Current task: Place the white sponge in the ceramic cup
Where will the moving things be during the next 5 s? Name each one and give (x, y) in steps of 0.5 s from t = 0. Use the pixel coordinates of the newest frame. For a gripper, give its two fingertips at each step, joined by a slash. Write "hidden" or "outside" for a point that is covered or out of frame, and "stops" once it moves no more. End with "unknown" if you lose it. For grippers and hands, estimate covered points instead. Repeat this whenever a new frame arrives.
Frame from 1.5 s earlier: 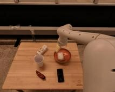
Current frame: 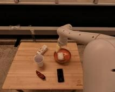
white sponge: (61, 56) (61, 56) (61, 56) (61, 56) (61, 56) (61, 56) (61, 56) (61, 57) (61, 57) (62, 56) (59, 52)
robot's right gripper: (56, 52)/(65, 46) (56, 52)/(65, 46) (56, 52)/(65, 46) (56, 52)/(65, 46) (56, 55)/(65, 49) (56, 57)/(65, 52) (57, 58)/(65, 53) (57, 57)/(64, 54) (59, 57)/(61, 56) (60, 55)/(62, 54) (58, 51)/(59, 50)

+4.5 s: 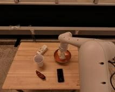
white sponge: (62, 56) (59, 52) (55, 50) (49, 49) (46, 49) (44, 50) (42, 52) (40, 53) (39, 56) (38, 57) (39, 58)
robot's right gripper: (60, 55)/(62, 54) (58, 51)/(59, 50) (50, 47)/(51, 46) (45, 47)/(46, 46) (44, 47)/(45, 46) (44, 48)/(45, 47) (39, 51)/(40, 50) (37, 53)/(38, 52) (34, 56)/(36, 53) (33, 60)/(36, 52) (33, 61)/(37, 53)

